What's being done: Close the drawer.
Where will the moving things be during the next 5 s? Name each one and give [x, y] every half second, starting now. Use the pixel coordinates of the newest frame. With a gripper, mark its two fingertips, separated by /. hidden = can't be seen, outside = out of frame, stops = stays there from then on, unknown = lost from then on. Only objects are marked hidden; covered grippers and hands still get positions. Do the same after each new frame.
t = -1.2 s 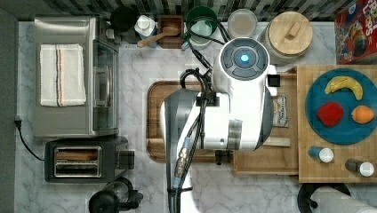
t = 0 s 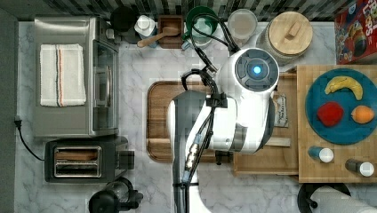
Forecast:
wooden drawer with black handle: [265, 123] [265, 123] [265, 123] [265, 123] [265, 123] [267, 123] [276, 123] [294, 123] [312, 123] [325, 123] [326, 123]
bag of potato chips: [263, 111] [263, 111] [263, 111] [263, 111] [263, 111] [265, 111] [274, 111] hidden hidden hidden hidden
pale rectangular bar: [273, 141] [273, 141] [273, 141] [273, 141] [273, 141] [276, 141] [284, 141] hidden hidden hidden hidden
gripper: [227, 99]/[211, 82] [220, 109]/[198, 96] [196, 112]/[186, 109] [191, 114]/[186, 114] [201, 118]/[197, 118] [215, 123]/[211, 123] [230, 123]/[225, 124] [250, 121]/[245, 121] [269, 118]/[265, 118] [283, 115]/[278, 115] [280, 108]/[275, 109]

